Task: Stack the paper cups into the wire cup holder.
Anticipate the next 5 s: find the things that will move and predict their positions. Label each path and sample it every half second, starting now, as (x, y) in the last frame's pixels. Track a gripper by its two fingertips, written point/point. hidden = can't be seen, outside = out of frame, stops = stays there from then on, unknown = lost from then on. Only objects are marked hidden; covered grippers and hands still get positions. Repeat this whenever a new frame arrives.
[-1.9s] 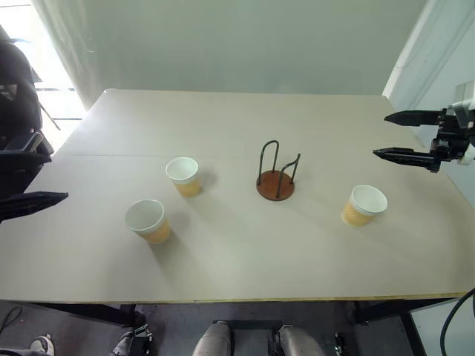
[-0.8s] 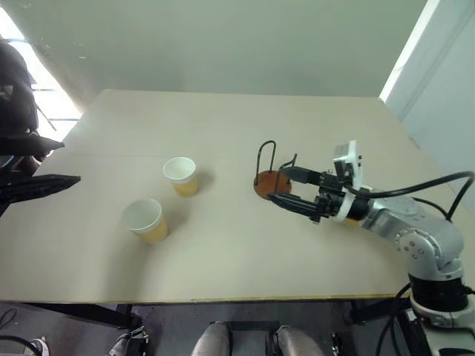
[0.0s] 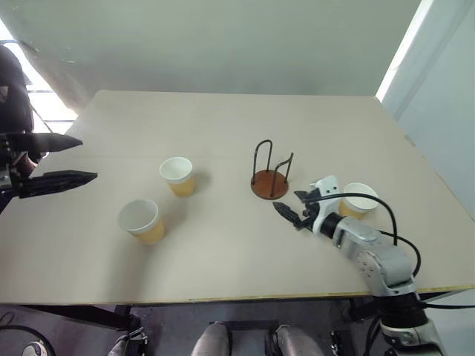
wire cup holder with wooden base: (271, 172) (271, 172) (270, 172) (271, 174) (273, 212) (262, 239) stops
left gripper: (83, 143)/(98, 175) (120, 161)/(133, 189) (148, 178)/(161, 204) (150, 180)/(166, 206) (146, 173)/(161, 198) (150, 168)/(163, 194) (150, 168)/(163, 194) (152, 165)/(164, 191) (151, 167)/(162, 193) (143, 177)/(150, 205) (143, 182)/(147, 212)
right gripper: (294, 192)/(272, 202) (284, 185)/(264, 194) (278, 177)/(263, 182) (279, 177)/(269, 181) (281, 214)/(276, 218) (269, 241)/(267, 245) (269, 237)/(266, 245) (297, 233)/(289, 253) (345, 214)/(333, 239) (370, 167)/(352, 192) (357, 163)/(341, 188)

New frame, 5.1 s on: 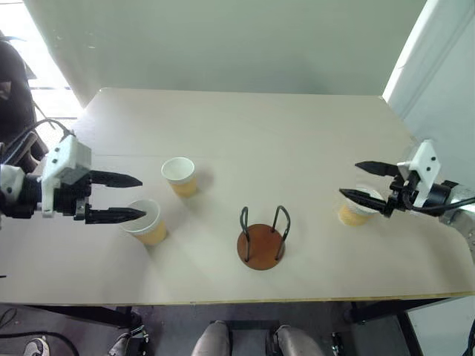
yellow paper cup: (361, 205) (361, 205) (360, 204) (358, 203) (356, 200) (353, 200) (353, 200) (338, 170) (284, 174) (269, 194) (267, 211)
left gripper: (143, 183)/(147, 214) (166, 182)/(168, 214) (187, 180)/(190, 213) (197, 172)/(205, 205) (195, 182)/(203, 215) (194, 182)/(202, 214) (193, 184)/(202, 217) (188, 184)/(197, 217) (183, 190)/(191, 221) (183, 193)/(190, 224) (182, 194)/(190, 224)
right gripper: (354, 165)/(338, 190) (348, 191)/(333, 213) (348, 192)/(334, 214) (348, 191)/(334, 214) (348, 194)/(334, 221) (347, 202)/(341, 222) (343, 208)/(340, 216) (330, 183)/(326, 191) (278, 197)/(272, 205) (266, 204)/(260, 223) (267, 188)/(267, 224)

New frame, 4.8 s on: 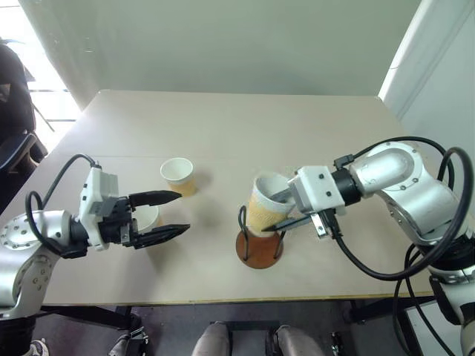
wire cup holder with wooden base: (260, 239) (260, 239) (259, 240) (260, 240) (259, 240) (260, 240) (264, 240) (269, 240) (271, 239) (275, 240) (277, 242)
yellow paper cup: (269, 204) (264, 222) (260, 231) (260, 231) (260, 231) (261, 231) (265, 230) (270, 230) (273, 230) (278, 231) (279, 233)
yellow paper cup: (144, 222) (144, 222) (141, 224) (141, 224) (137, 223) (143, 221) (155, 213) (197, 171) (255, 149) (278, 169) (278, 193)
yellow paper cup: (179, 177) (179, 177) (176, 178) (176, 178) (175, 177) (176, 177) (182, 176) (188, 175) (190, 175) (193, 176) (195, 176)
left gripper: (183, 195)/(191, 225) (180, 192)/(189, 223) (142, 198)/(148, 230) (130, 209)/(131, 240) (139, 215)/(137, 245) (147, 219)/(148, 244) (159, 221)/(161, 233) (199, 185)/(204, 191) (253, 166)/(258, 174) (271, 185)/(272, 195) (267, 205)/(265, 216)
right gripper: (267, 200)/(260, 231) (267, 171)/(276, 215) (317, 95)/(309, 140) (340, 70)/(323, 118) (337, 81)/(322, 133) (332, 93)/(318, 146) (334, 129)/(326, 181) (371, 163)/(352, 208) (393, 178)/(359, 220) (394, 182)/(354, 224) (383, 200)/(347, 242)

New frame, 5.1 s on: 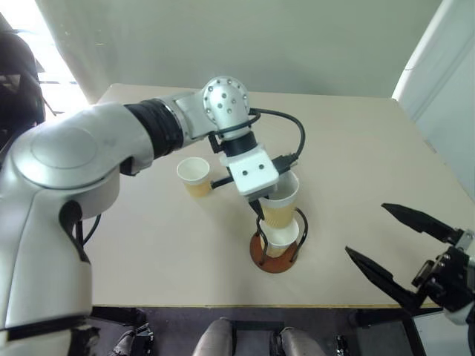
yellow paper cup: (278, 198) (284, 203) (284, 206) (279, 220) (273, 228) (278, 230) (279, 230) (278, 229) stops
left gripper: (267, 209)/(264, 220) (270, 213)/(268, 223) (270, 215)/(268, 225) (286, 219)/(264, 231) (324, 133)/(302, 162) (245, 135)/(233, 160) (196, 158)/(188, 178) (195, 172)/(185, 189) (195, 183)/(184, 199) (194, 189)/(190, 197) (196, 187)/(195, 193)
right gripper: (381, 205)/(345, 247) (380, 212)/(342, 258) (387, 217)/(345, 261) (389, 218)/(347, 262) (383, 204)/(341, 251) (358, 187)/(326, 240) (339, 174)/(312, 230) (334, 170)/(305, 223) (330, 167)/(301, 218) (331, 167)/(302, 218) (336, 167)/(307, 217)

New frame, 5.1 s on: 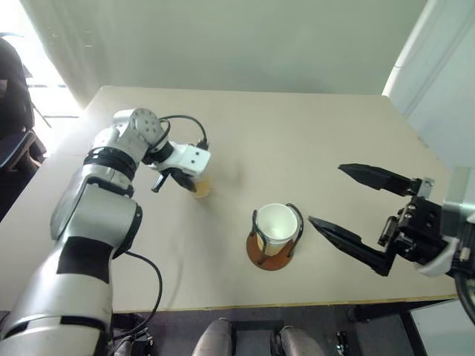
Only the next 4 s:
wire cup holder with wooden base: (273, 240) (272, 242) (274, 240) (274, 240) (274, 240) (275, 240) (271, 240) (265, 239) (262, 238)
yellow paper cup: (275, 232) (274, 234) (276, 232) (276, 232) (277, 233) (277, 233) (273, 232) (266, 230) (263, 230)
yellow paper cup: (276, 227) (275, 229) (276, 228) (277, 228) (277, 228) (278, 228) (274, 228) (267, 226) (263, 225)
yellow paper cup: (194, 177) (255, 133) (271, 171) (281, 187) (281, 192) (279, 216) (275, 223) (267, 222) (263, 221)
left gripper: (197, 186)/(196, 192) (252, 148)/(255, 156) (265, 180)/(261, 192) (271, 193)/(266, 207) (271, 197)/(265, 211) (282, 202)/(253, 218) (288, 135)/(264, 165) (205, 96)/(209, 131) (104, 185)/(131, 200)
right gripper: (338, 167)/(308, 217) (383, 182)/(350, 234) (385, 186)/(351, 238) (385, 183)/(349, 235) (386, 185)/(349, 236) (386, 186)/(347, 237) (398, 143)/(354, 194) (387, 102)/(343, 142) (316, 158)/(292, 172)

